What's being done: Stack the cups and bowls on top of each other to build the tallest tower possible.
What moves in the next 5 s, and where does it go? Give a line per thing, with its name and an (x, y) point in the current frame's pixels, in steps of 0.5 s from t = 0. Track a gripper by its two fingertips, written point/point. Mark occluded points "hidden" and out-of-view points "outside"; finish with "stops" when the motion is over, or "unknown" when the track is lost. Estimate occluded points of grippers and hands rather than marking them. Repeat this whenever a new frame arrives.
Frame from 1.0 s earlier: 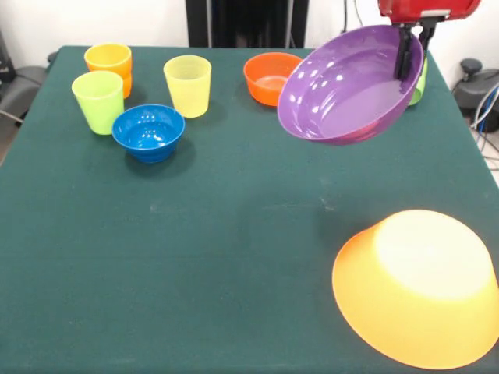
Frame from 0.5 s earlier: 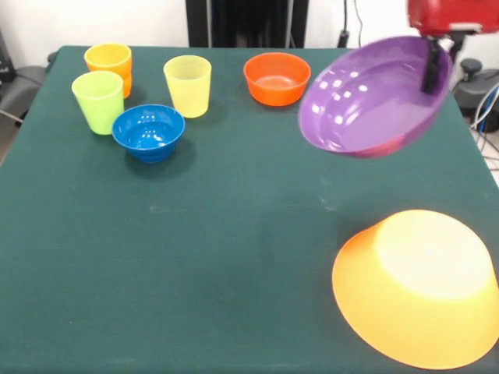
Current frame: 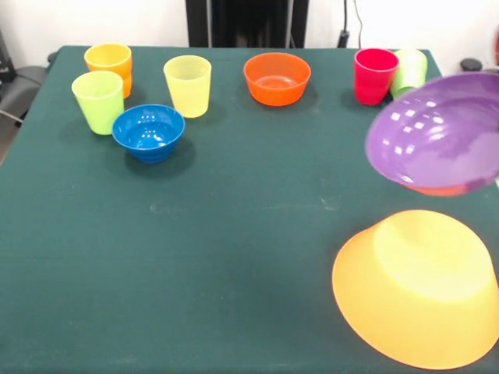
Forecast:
large purple bowl: (450, 134) (483, 172) (472, 209) (468, 217) (486, 211) (489, 214) (483, 221) (486, 230) (457, 203) (418, 195) (413, 212)
red gripper with black fingers: outside outside outside outside outside outside outside outside outside (463, 213)/(473, 221) (456, 229)/(466, 237)

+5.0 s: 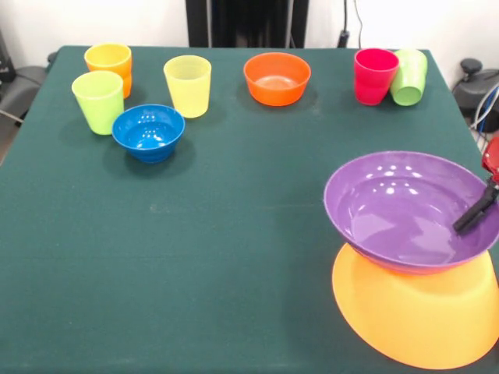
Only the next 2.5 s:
large purple bowl: (413, 212) (432, 227) (441, 230) stops
red gripper with black fingers: (456, 229)/(466, 237) (468, 242)/(478, 249) (479, 242)/(489, 249) (471, 236)/(497, 259) (478, 233)/(497, 256) (479, 232)/(497, 256)

